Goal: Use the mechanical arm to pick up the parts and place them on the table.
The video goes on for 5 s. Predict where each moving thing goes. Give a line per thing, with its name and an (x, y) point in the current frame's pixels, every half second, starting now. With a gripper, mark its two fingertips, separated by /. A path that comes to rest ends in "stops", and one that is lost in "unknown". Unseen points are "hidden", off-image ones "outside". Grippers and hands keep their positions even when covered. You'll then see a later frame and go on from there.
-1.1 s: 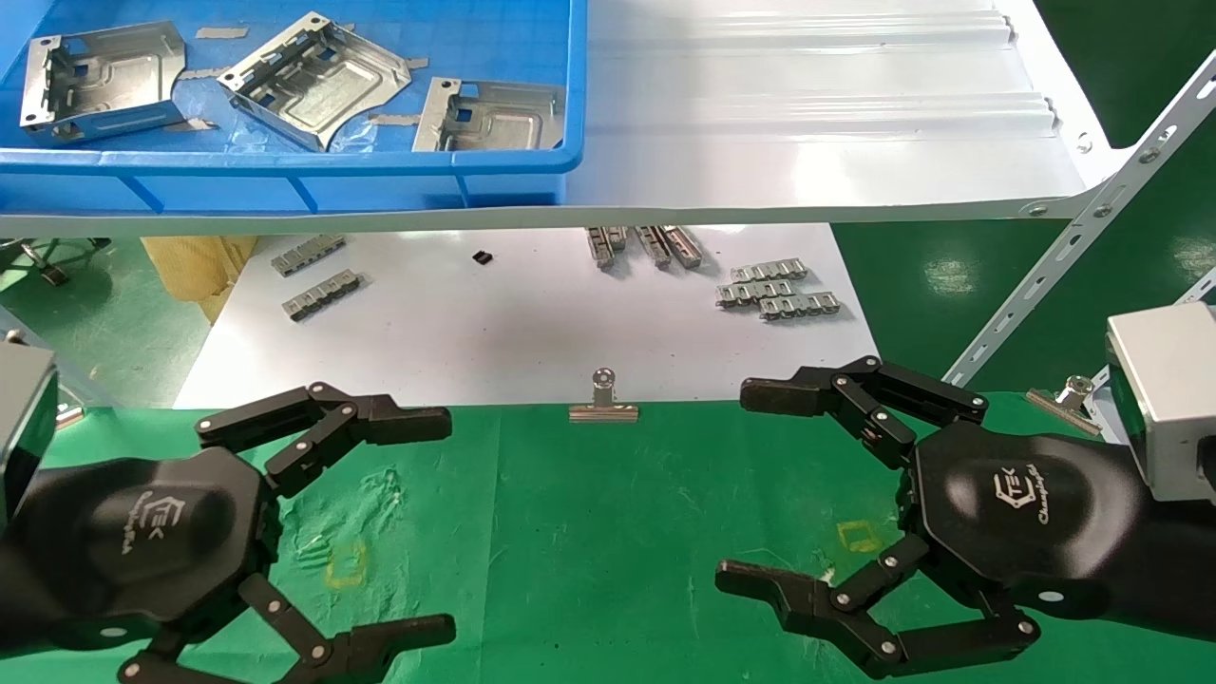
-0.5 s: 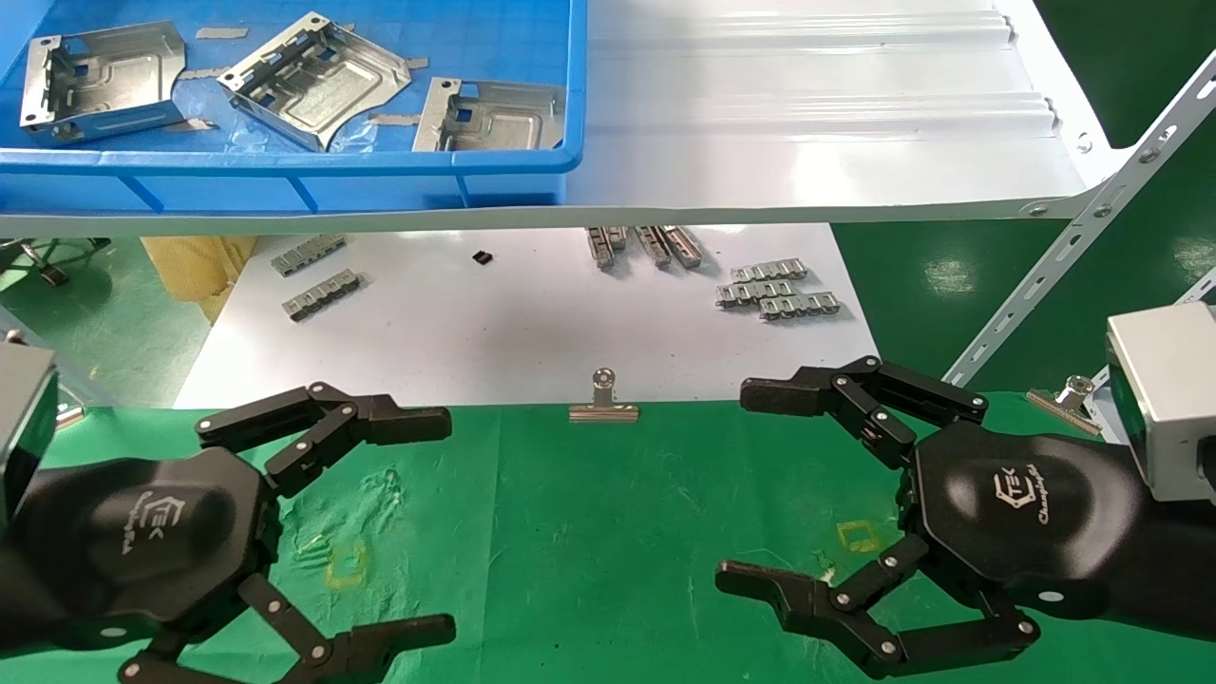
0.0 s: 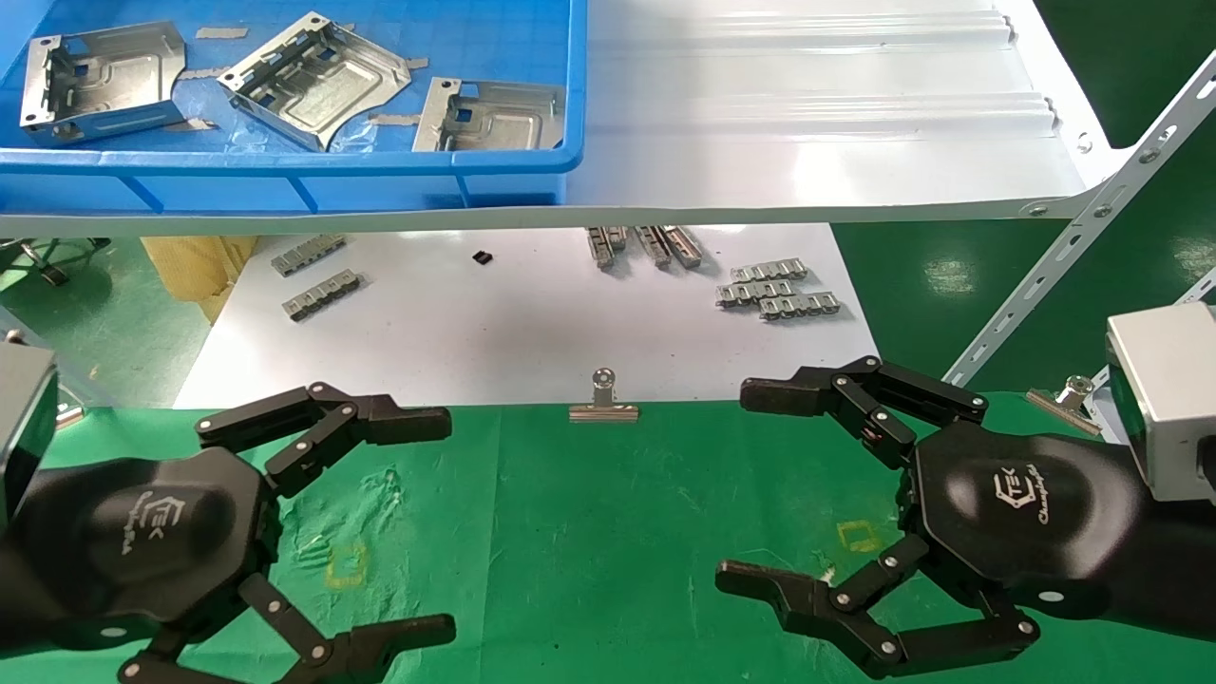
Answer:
silver stamped metal bracket: (317, 82) (317, 82) (317, 82) (317, 82) (317, 82) (317, 82) (317, 82) (320, 82) (328, 86) (357, 161) (397, 280)
robot's left gripper: (449, 602)/(444, 433) (449, 602)/(444, 433) (449, 602)/(444, 433) (449, 602)/(444, 433) (467, 451)/(447, 312) (463, 55)/outside (351, 22)/outside (336, 34)/outside (321, 46)/(288, 22) outside (423, 59)/(417, 44)
robot's right gripper: (730, 575)/(741, 392) (730, 575)/(741, 392) (730, 574)/(740, 392) (721, 559)/(731, 401) (704, 520)/(712, 426) (699, 485)/(701, 455) (699, 475)/(700, 465) (699, 491)/(703, 449) (709, 533)/(718, 417) (725, 567)/(736, 397) (730, 575)/(741, 392)

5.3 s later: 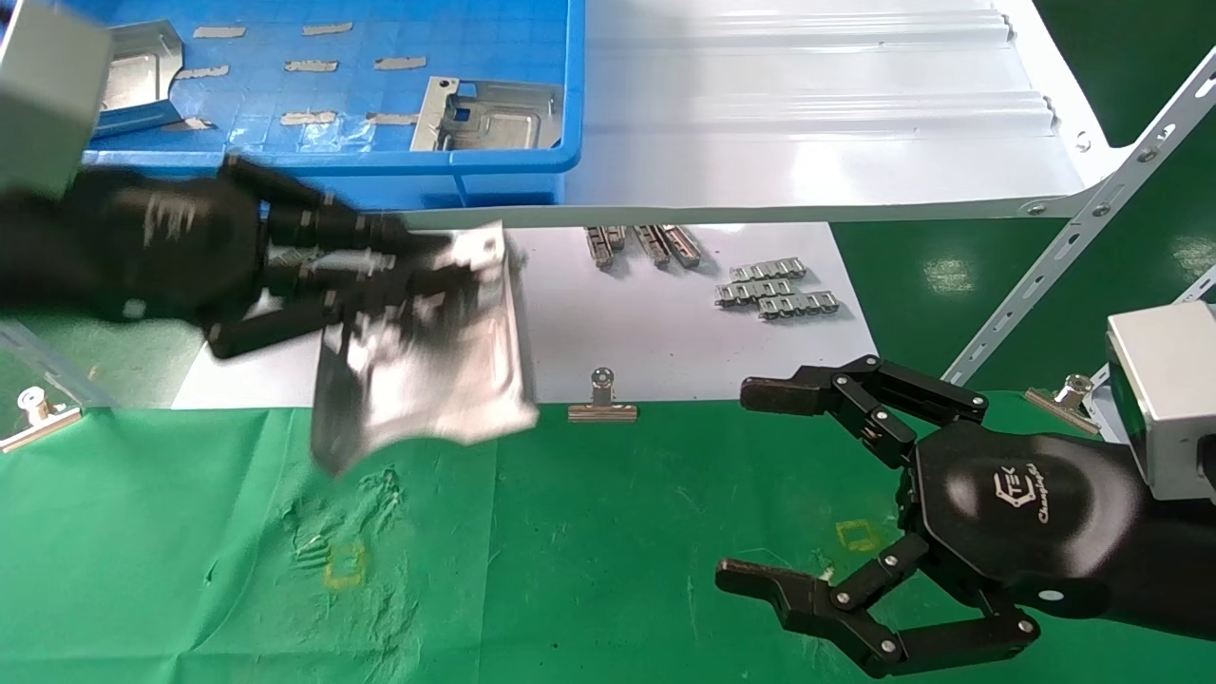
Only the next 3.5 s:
silver stamped metal bracket: (422, 352) (313, 530) (319, 555) (343, 560) stops
robot's left gripper: (419, 242)/(416, 225) (356, 445)/(357, 430) (349, 490)/(350, 477) (360, 509)/(361, 491) (365, 490)/(361, 445) (372, 504)/(364, 421) (404, 510)/(392, 406) (429, 520)/(417, 402)

